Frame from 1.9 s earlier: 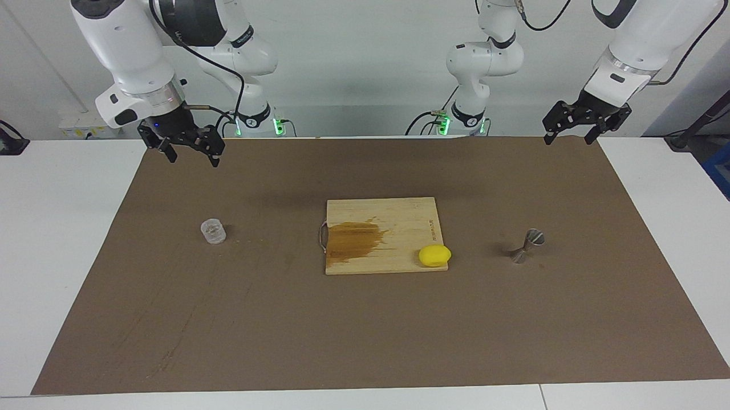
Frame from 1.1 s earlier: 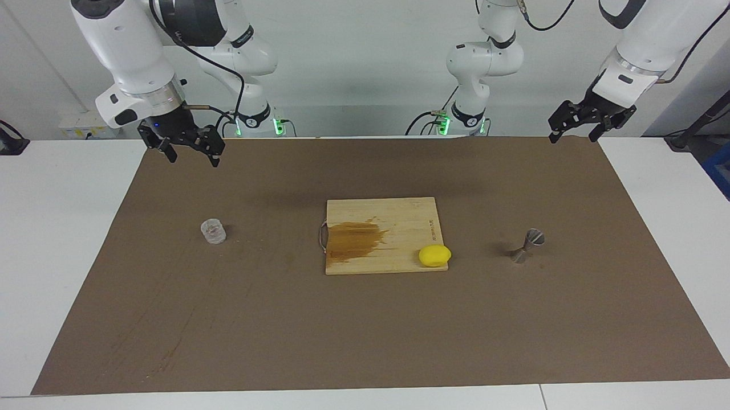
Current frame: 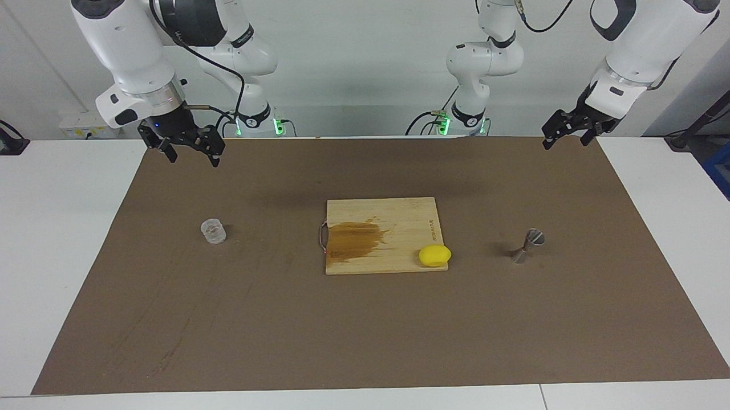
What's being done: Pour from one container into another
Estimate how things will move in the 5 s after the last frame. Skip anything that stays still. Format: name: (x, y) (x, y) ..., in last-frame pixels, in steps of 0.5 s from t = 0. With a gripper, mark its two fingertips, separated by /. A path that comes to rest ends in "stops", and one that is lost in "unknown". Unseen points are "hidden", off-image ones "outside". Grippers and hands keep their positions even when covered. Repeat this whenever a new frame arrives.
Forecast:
metal jigger: (528, 246) (528, 246) (528, 246) (528, 246) (528, 246) (528, 246) (528, 246) (528, 246) (528, 246) (528, 247) (503, 247)
robot's left gripper: (549, 146)/(584, 142) (533, 168)/(554, 157) (539, 192)/(541, 167) (565, 224)/(543, 195) (560, 245)/(536, 217) (549, 249)/(526, 223) (543, 251)/(521, 227) (543, 250)/(523, 228) (544, 251)/(525, 232) (539, 250)/(526, 236) (527, 252)/(514, 237)

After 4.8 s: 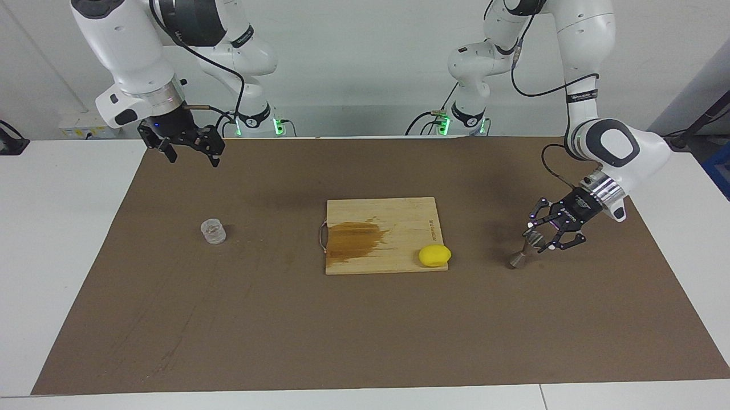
metal jigger: (526, 251) (452, 239) (387, 228) (348, 221) stops
robot's left gripper: (539, 251)/(525, 237) (464, 241)/(455, 224) (378, 233)/(369, 218) (347, 218)/(341, 206) (348, 218)/(341, 206) (362, 217)/(346, 194) (430, 218)/(401, 198) (557, 232)/(515, 222) (577, 236)/(549, 219) (574, 220)/(583, 200) (552, 175)/(586, 172)
robot's right gripper: (176, 159)/(215, 163) (176, 159)/(215, 163) (176, 159)/(215, 163) (176, 159)/(215, 163) (176, 159)/(215, 163) (176, 159)/(215, 163) (178, 156)/(206, 174) (181, 182)/(184, 210) (184, 215)/(177, 245) (196, 223)/(191, 251) (214, 224)/(211, 249)

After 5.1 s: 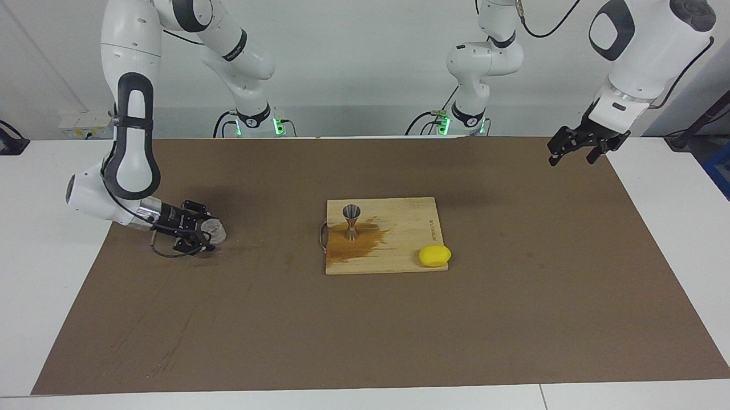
small clear glass: (213, 231) (214, 232) (236, 230) (287, 224) (323, 219) (332, 214) (333, 211) stops
robot's left gripper: (554, 163)/(589, 161) (541, 150)/(579, 149) (549, 141)/(586, 141) stops
robot's right gripper: (217, 223)/(214, 248) (223, 231)/(220, 245) (246, 228)/(244, 243) (305, 226)/(305, 241) (326, 219)/(326, 235) (335, 213)/(337, 228) (334, 208)/(338, 223) (334, 205)/(340, 219) (332, 205)/(339, 219) (340, 202)/(346, 215) (342, 200)/(347, 215)

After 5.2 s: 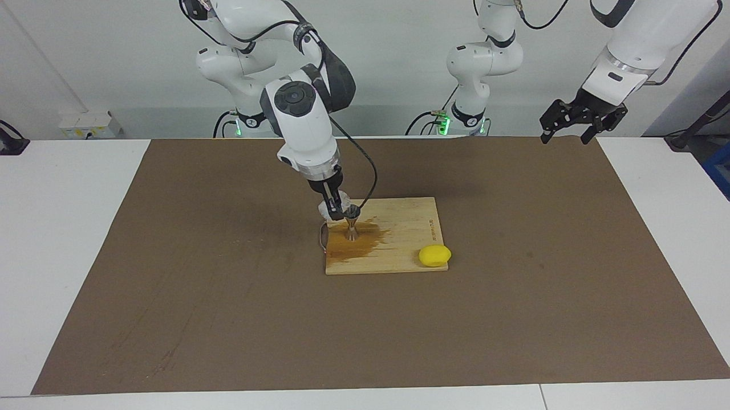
small clear glass: (334, 206) (309, 214) (260, 226) (223, 231) (210, 235) stops
robot's right gripper: (336, 203)/(340, 218) (314, 212)/(314, 229) (269, 223)/(266, 239) (233, 228)/(230, 243) (220, 231)/(217, 245) (220, 231)/(218, 246) (206, 223)/(200, 248) (185, 206)/(186, 228) (215, 199)/(240, 211) (190, 187)/(229, 191) (162, 153)/(204, 158)

